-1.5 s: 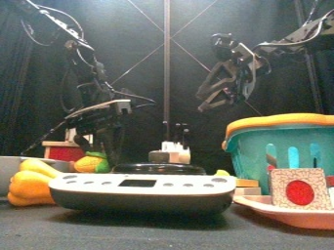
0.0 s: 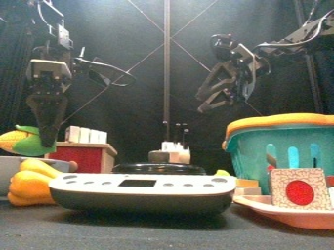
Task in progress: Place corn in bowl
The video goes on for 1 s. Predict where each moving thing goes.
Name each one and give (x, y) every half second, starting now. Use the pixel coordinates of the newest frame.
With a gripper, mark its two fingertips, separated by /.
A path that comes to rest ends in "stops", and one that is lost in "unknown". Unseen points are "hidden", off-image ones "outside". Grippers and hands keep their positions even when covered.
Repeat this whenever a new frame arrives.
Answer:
left gripper: (47, 147)/(50, 147) (51, 149)/(54, 148) (55, 152)/(57, 150)

